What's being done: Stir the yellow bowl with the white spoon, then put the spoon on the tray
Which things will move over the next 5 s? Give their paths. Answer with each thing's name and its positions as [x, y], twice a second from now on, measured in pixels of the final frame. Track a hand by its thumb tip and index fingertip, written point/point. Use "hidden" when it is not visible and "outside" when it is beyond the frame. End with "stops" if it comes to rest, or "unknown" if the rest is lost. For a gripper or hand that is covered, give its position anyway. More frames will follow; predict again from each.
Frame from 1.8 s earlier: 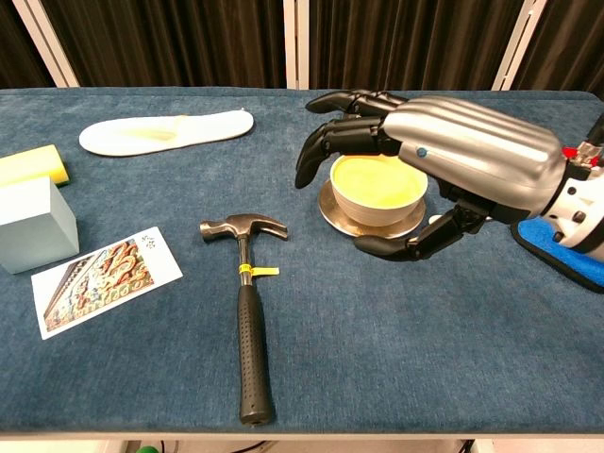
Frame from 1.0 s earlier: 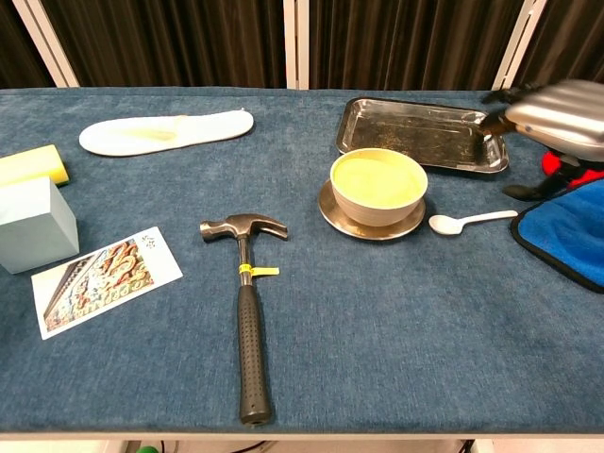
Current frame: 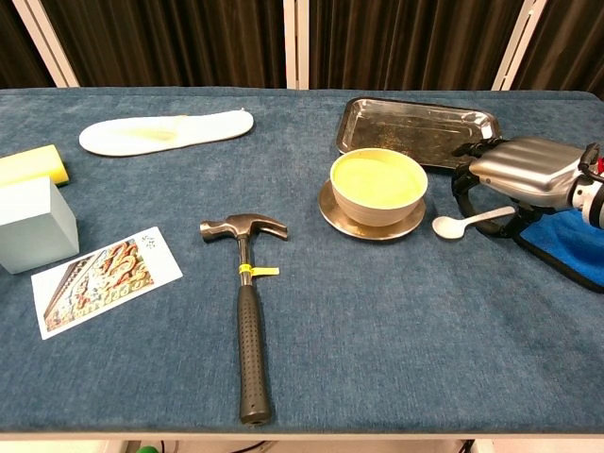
white plastic spoon: [468, 222] [439, 182] [403, 155] [380, 168] [381, 170] [380, 170] [378, 171] [396, 144] [408, 135] [403, 151] [398, 154]
five-fingered robot hand: [478, 226]/[470, 216] [452, 186]/[441, 175] [418, 157]/[405, 146] [399, 163]/[384, 151] [404, 167]/[391, 154] [399, 172]/[390, 161] [394, 169]/[388, 161] [407, 136]/[399, 128] [416, 124]/[406, 117] [412, 143]/[400, 136] [409, 148]/[396, 139]

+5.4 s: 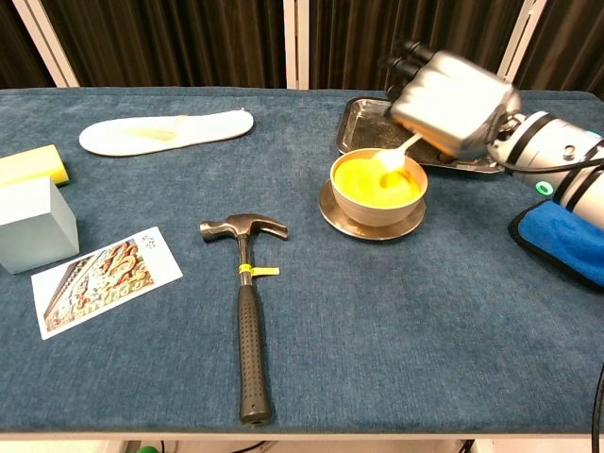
white plastic spoon: [408, 145] [407, 132] [392, 122] [382, 125] [381, 155] [394, 154] [401, 141] [393, 134] [374, 133] [381, 111] [385, 112]
five-fingered robot hand: [422, 141]/[410, 131] [420, 122]/[409, 114] [398, 114]/[386, 110] [388, 119]/[376, 116] [388, 149]/[375, 145] [403, 146]/[390, 140] [413, 131]/[401, 124] [405, 128]/[392, 122] [380, 130]/[367, 127] [387, 106]/[374, 103] [391, 106]/[379, 103]

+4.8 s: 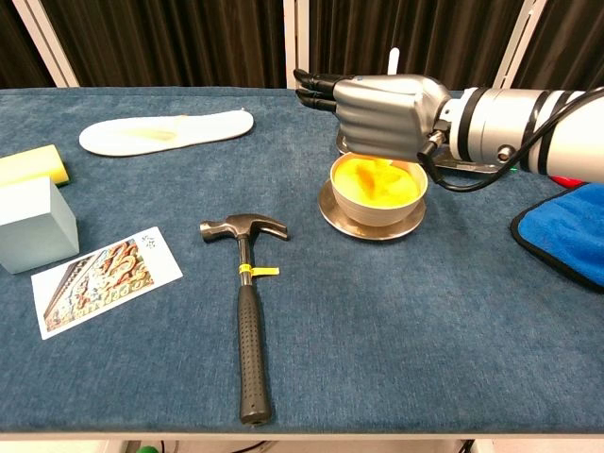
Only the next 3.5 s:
white plastic spoon: [386, 114] [383, 108] [393, 113] [410, 108] [433, 103] [420, 132] [422, 139] [422, 139]
five-fingered robot hand: [392, 109]/[379, 106] [390, 102]/[377, 99] [401, 105]/[388, 102] [422, 97]/[410, 91] [453, 101]/[442, 93] [442, 133]/[431, 122] [455, 120]/[435, 91] outside

